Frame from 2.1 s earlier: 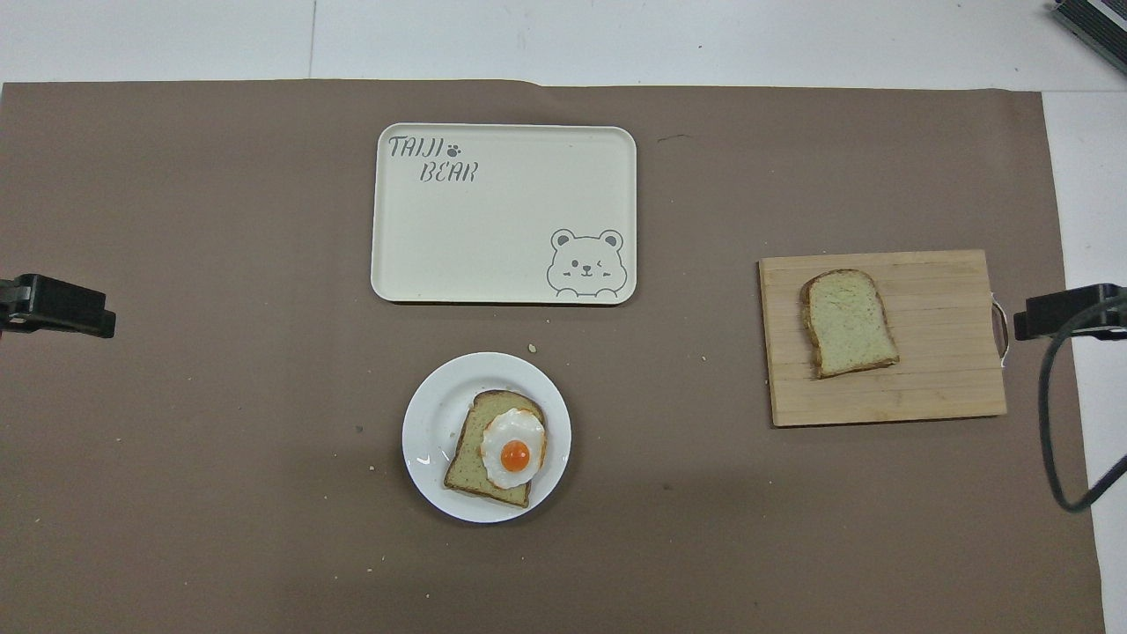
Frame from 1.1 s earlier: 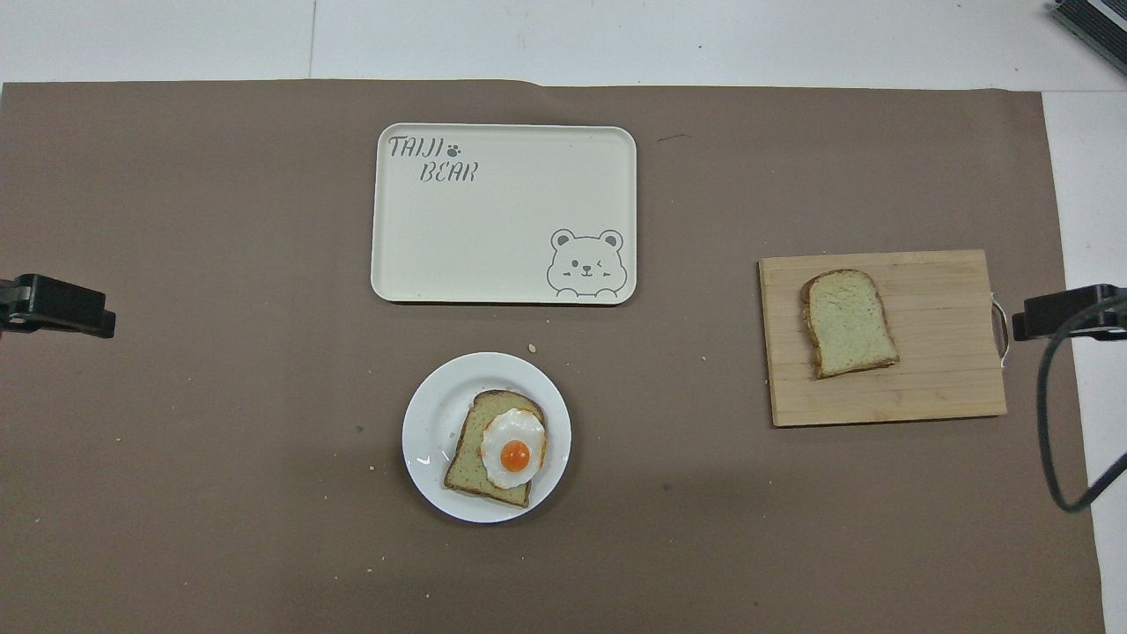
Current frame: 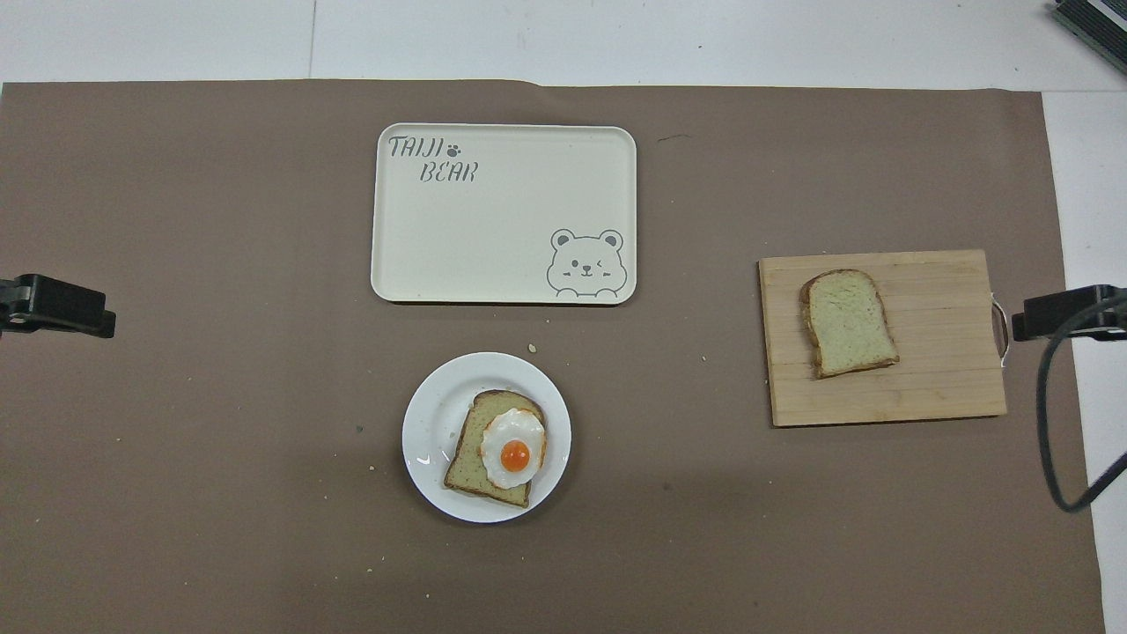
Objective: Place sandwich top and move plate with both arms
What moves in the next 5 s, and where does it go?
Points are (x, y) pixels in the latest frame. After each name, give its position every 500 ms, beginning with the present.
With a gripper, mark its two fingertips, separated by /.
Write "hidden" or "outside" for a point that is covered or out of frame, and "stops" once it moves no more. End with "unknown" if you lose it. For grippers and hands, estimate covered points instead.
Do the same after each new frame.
robot's right gripper: outside/(1024, 327) outside/(1023, 327) (1125, 337)/(1018, 334) (1084, 333)/(984, 331) (1022, 326)/(934, 330) (955, 320)/(880, 326) (923, 310)/(856, 316) (915, 311)/(856, 322) (899, 313)/(845, 323) (884, 313)/(846, 321) (868, 314)/(857, 316)

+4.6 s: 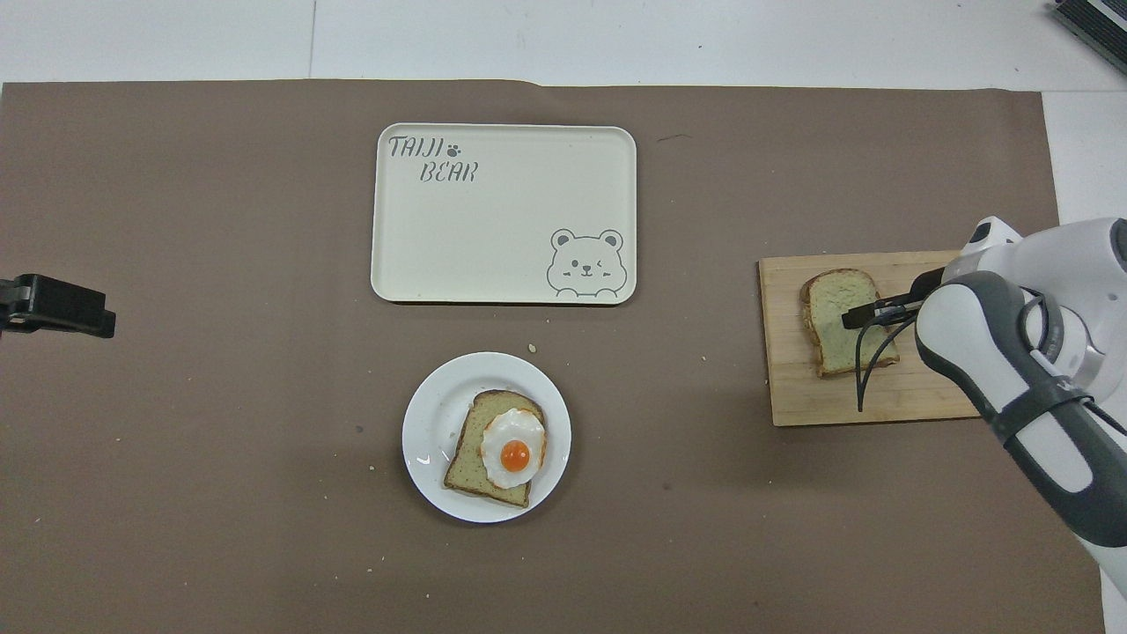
bread slice: (849, 322) (849, 321) (849, 321) (856, 309) (847, 306) (788, 309) (722, 321) (647, 349) (567, 389) (496, 428) (485, 428)
robot's right gripper: (880, 313)/(846, 320) (868, 314)/(858, 316) (867, 313)/(861, 314) (877, 300)/(870, 302) (873, 299)/(866, 299) (820, 301)/(813, 302) (746, 318)/(738, 318) (678, 343)/(669, 342) (584, 394)/(576, 394) (524, 423)/(515, 424) (511, 426)/(503, 426)

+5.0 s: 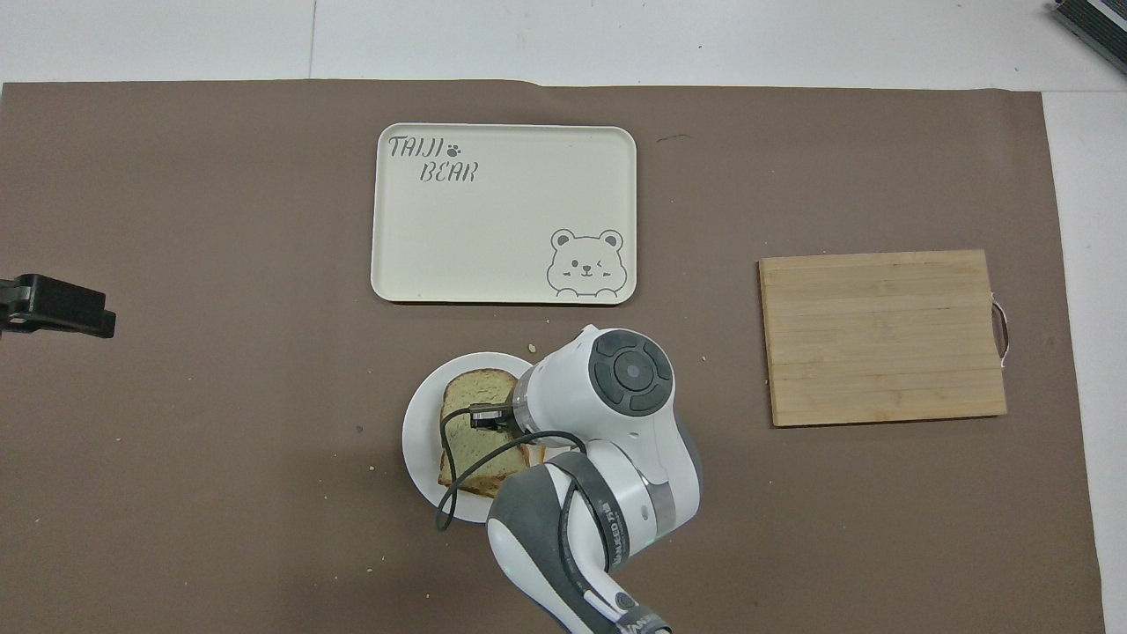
robot's left gripper: (102, 325)/outside (102, 325)/outside (102, 325)/outside (102, 325)/outside (102, 325)/outside (102, 325)/outside (102, 325)/outside (133, 319)/(35, 324) (227, 307)/(150, 312) (311, 315)/(257, 322) (388, 369)/(346, 371)
robot's right gripper: (509, 423)/(501, 423) (507, 425)/(499, 425) (517, 430)/(492, 431) (577, 379)/(512, 380) (657, 339)/(588, 338) (737, 329)/(663, 323) (847, 342)/(766, 334) (962, 351)/(876, 341) (1043, 335)/(954, 325) outside/(1024, 300) outside/(1090, 320)

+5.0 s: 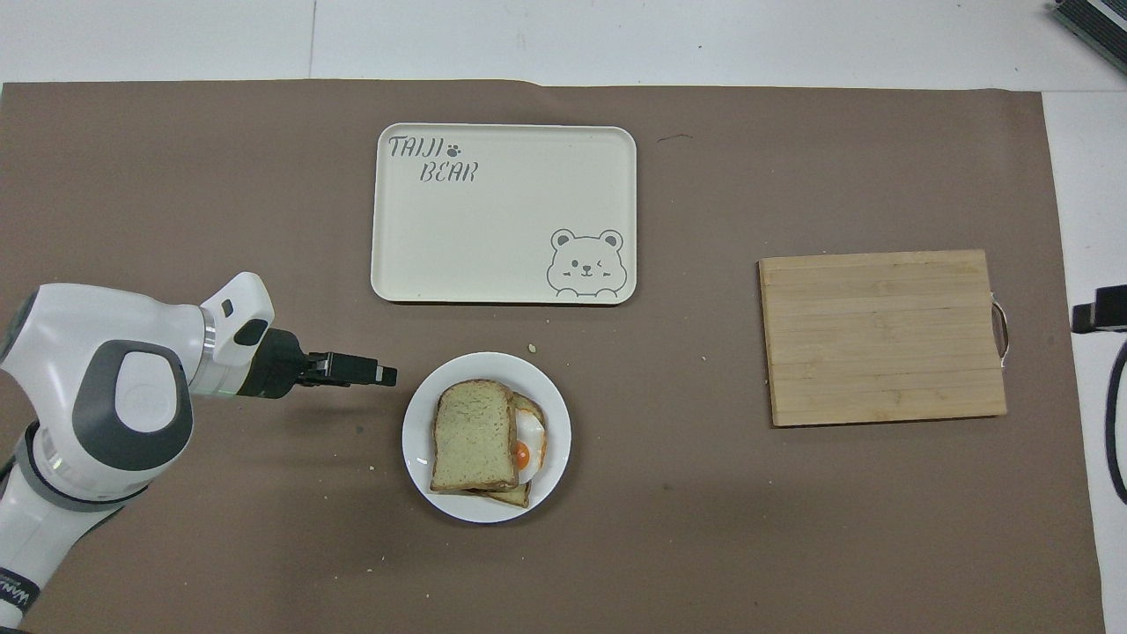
bread slice: (474, 435) (475, 435) (479, 436) (480, 419) (470, 355) (479, 254) (487, 192) (493, 180) (490, 193) stops
white round plate: (486, 437) (487, 437) (491, 437) (490, 420) (478, 358) (487, 256) (496, 194) (500, 180) (500, 193) stops
bread slice with fried egg: (497, 449) (498, 449) (502, 449) (504, 431) (495, 368) (506, 265) (514, 203) (516, 189) (513, 202) stops
robot's left gripper: (392, 374)/(351, 376) (425, 417)/(387, 420) (430, 436)/(421, 436) (427, 428)/(426, 428) (407, 359)/(406, 360) (415, 264)/(414, 265) (429, 207)/(428, 208) (436, 194)/(434, 196) (443, 202)/(433, 213) (415, 165)/(389, 198) (350, 166)/(300, 194)
robot's right gripper: outside/(1084, 319) (1125, 327)/(1020, 319) (1125, 325)/(1020, 317) (1125, 326)/(1020, 317) (1125, 326)/(1020, 317) stops

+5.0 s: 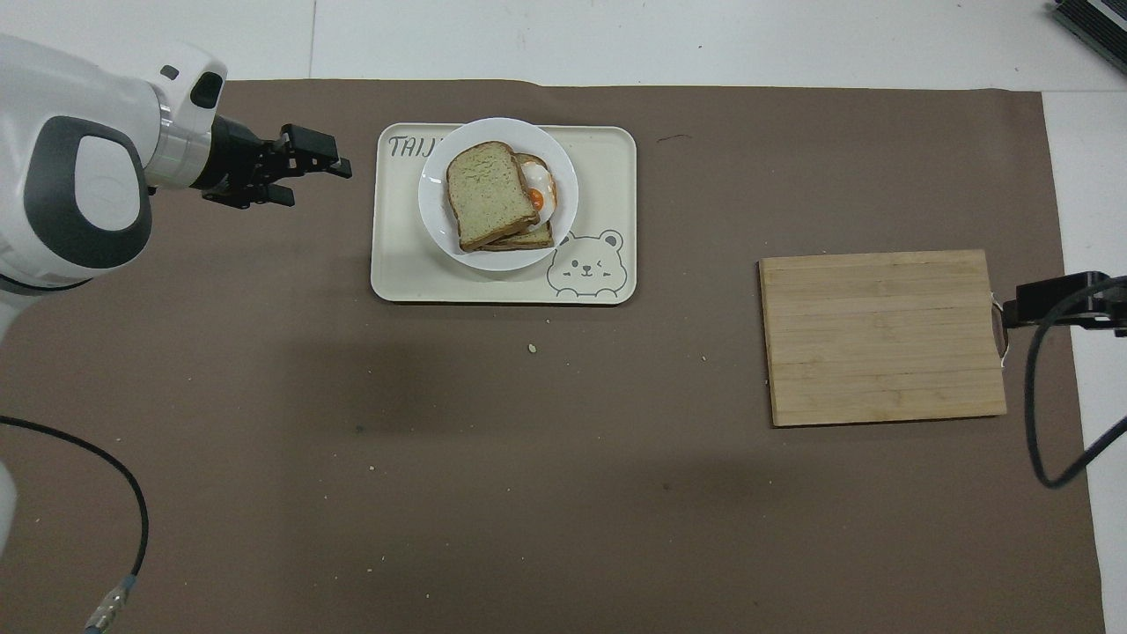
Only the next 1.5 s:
robot's left gripper: (340, 170)/(287, 196) (209, 217)/(122, 223) (134, 279)/(31, 280) (105, 287)/(2, 292)

